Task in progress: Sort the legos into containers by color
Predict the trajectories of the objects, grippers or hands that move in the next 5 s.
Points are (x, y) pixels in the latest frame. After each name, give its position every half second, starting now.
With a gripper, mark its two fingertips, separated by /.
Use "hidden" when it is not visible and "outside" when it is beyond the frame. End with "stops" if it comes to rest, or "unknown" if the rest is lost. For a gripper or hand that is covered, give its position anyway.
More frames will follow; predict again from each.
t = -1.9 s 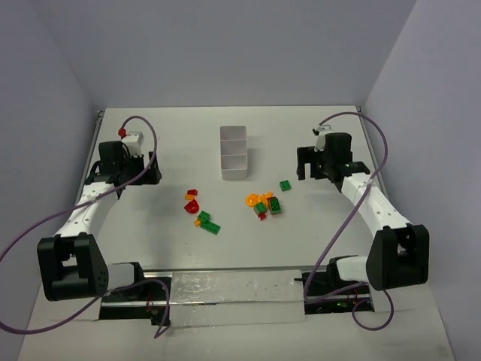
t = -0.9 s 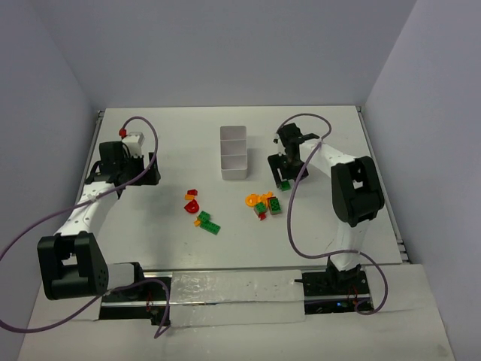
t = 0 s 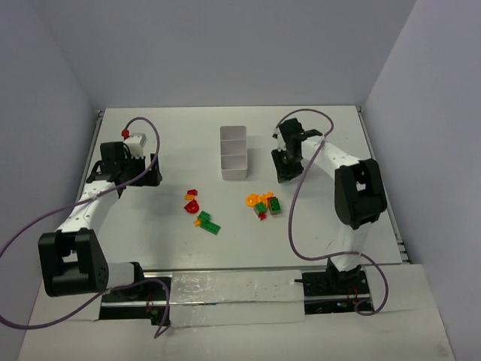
green square lego brick: (204, 217) (204, 217) (204, 217) (204, 217) (204, 217) (204, 217) (204, 217) (204, 217) (204, 217) (206, 213) (216, 195)
long green lego brick: (210, 226) (210, 226) (210, 226) (210, 226) (210, 226) (210, 226) (210, 226) (210, 226) (210, 226) (213, 222) (224, 202)
robot's left gripper: (139, 176)/(161, 177) (143, 174)/(165, 176) (142, 174)/(164, 176) (141, 174)/(164, 176) (141, 174)/(164, 176) (178, 181)/(187, 201) (205, 205)/(200, 226) (208, 207)/(202, 225) (209, 208)/(203, 221) (208, 212)/(204, 220) (216, 183)/(215, 193)
robot's right gripper: (279, 181)/(287, 179) (245, 125)/(254, 123) (231, 130)/(240, 127) (230, 131)/(239, 128) (226, 134)/(243, 128) (233, 130)/(257, 121) (269, 168)/(289, 162) (267, 171)/(286, 165) (266, 171)/(284, 165) (264, 172)/(282, 166) (255, 181)/(269, 177)

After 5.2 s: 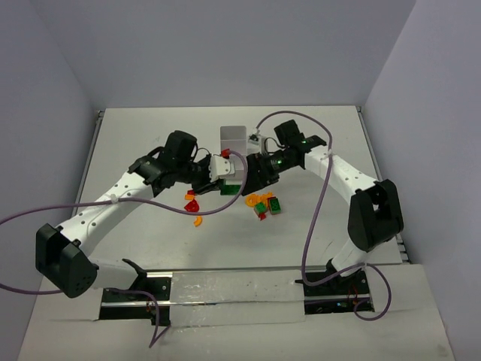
long green lego brick: (231, 190) (229, 193) (223, 199) (216, 202) (210, 202) stops
robot's left gripper: (219, 178)/(221, 188) (218, 183)/(221, 193) (219, 178)/(222, 187) (208, 178)/(213, 186) (216, 137)/(224, 141) (222, 129)/(230, 131) (223, 130)/(239, 134) (169, 105)/(189, 109) (146, 139)/(164, 143) stops
robot's right gripper: (242, 193)/(252, 189) (236, 197)/(243, 194) (237, 195)/(237, 195) (243, 192)/(243, 192) (258, 173)/(274, 171) (261, 170)/(279, 167) (262, 169)/(281, 166) (237, 180)/(253, 167) (200, 209)/(207, 190) (206, 209)/(212, 190) (208, 208)/(211, 198)

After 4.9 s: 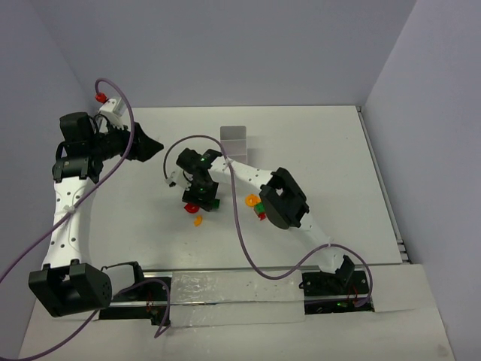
robot's left gripper: (147, 140)/(163, 144) (146, 140)/(162, 143) (137, 133)/(158, 133) (137, 131)/(157, 129) (137, 131)/(157, 129) (139, 134)/(158, 131) (139, 134)/(158, 131) (140, 137)/(163, 140) (141, 141)/(164, 143) stops
robot's right gripper: (208, 211)/(211, 197) (211, 207)/(214, 200) (227, 125)/(236, 121) (239, 118)/(248, 118) (236, 124)/(245, 124) (231, 125)/(244, 125) (224, 126)/(246, 125) (262, 163)/(282, 156) (268, 204)/(285, 198) (271, 206)/(284, 202) (274, 206)/(282, 204)

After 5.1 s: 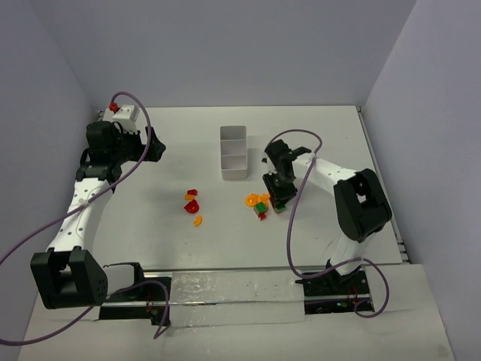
green curved lego brick: (279, 204) (266, 178) (249, 177) (238, 184) (235, 189) (234, 191) (239, 183) (242, 140) hidden hidden (228, 138)
red curved lego brick: (277, 205) (261, 178) (243, 175) (231, 183) (227, 189) (227, 191) (224, 190) (212, 175) (206, 164) stops
robot's left gripper: (142, 144)/(165, 146) (173, 149)/(186, 158) (206, 166)/(211, 179) (222, 180)/(223, 194) (224, 180)/(225, 193) (226, 184)/(225, 190) (218, 183)/(218, 189) (205, 169)/(209, 174) (201, 157)/(206, 161) stops
robot's right gripper: (274, 206)/(282, 204) (263, 182)/(270, 179) (246, 177)/(251, 172) (234, 188)/(237, 182) (232, 194)/(234, 187) (231, 197)/(233, 189) (242, 183)/(244, 176) (242, 141)/(249, 136) (241, 128)/(249, 124) (237, 131)/(245, 127) (230, 134)/(244, 125)

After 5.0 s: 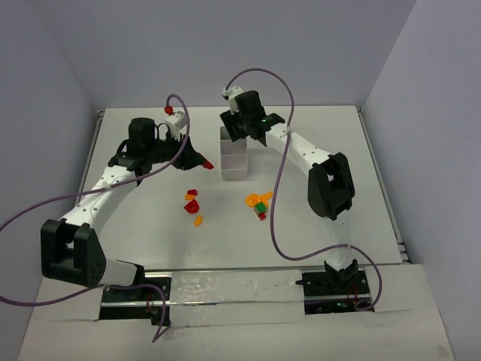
red curved lego brick: (205, 162) (218, 147) (229, 142) (232, 147) (233, 153) stops
green square lego brick: (260, 208) (260, 208) (260, 208) (260, 208) (260, 208) (260, 208) (260, 208) (248, 191) (232, 186) (225, 187) (225, 188)
red square lego brick: (259, 211) (259, 211) (259, 211) (259, 211) (259, 211) (259, 211) (259, 211) (245, 194) (227, 189) (220, 192) (219, 193)
robot's left gripper: (200, 156)/(205, 160) (212, 143)/(219, 145) (221, 140)/(230, 140) (222, 142)/(234, 142) (216, 131)/(234, 132) (174, 131)/(195, 130) (173, 138)/(194, 136) (179, 143)/(197, 146) (205, 172)/(210, 184) (215, 180)/(213, 193) (219, 186)/(218, 193)
robot's right gripper: (230, 134)/(244, 125) (230, 125)/(253, 115) (270, 130)/(295, 125) (275, 150)/(299, 144) (267, 176)/(285, 166) (252, 215)/(265, 204) (253, 214)/(264, 206) (250, 202)/(256, 196) (228, 187)/(231, 181) (223, 192)/(225, 186) (222, 193)/(224, 188)

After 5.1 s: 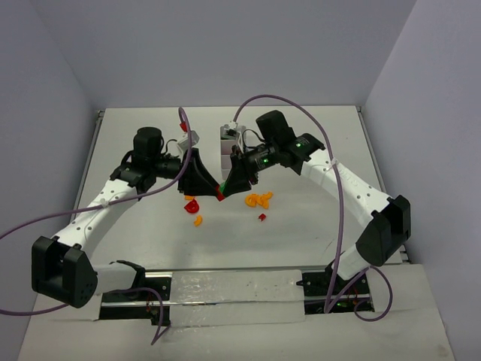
green square lego brick: (225, 188) (229, 179) (256, 138) (270, 126) (273, 123) hidden hidden hidden hidden (232, 138) (232, 138)
red square lego brick: (219, 193) (220, 196) (223, 152) (231, 144) (238, 153) stops
robot's left gripper: (219, 186)/(218, 192) (218, 190)/(218, 195) (217, 149)/(224, 151) (225, 141)/(232, 141) (221, 139)/(238, 139) (183, 116)/(207, 113) (149, 131)/(170, 122) (151, 132)/(172, 123) (151, 133)/(172, 124) (161, 169)/(180, 172) (186, 181)/(195, 191)
robot's right gripper: (222, 193)/(223, 188) (228, 181)/(230, 177) (254, 140)/(261, 137) (268, 128)/(277, 126) (271, 124)/(280, 122) (250, 119)/(259, 117) (235, 135)/(243, 131) (235, 129)/(243, 126) (230, 132)/(245, 126) (236, 130)/(261, 122) (267, 137)/(292, 131)

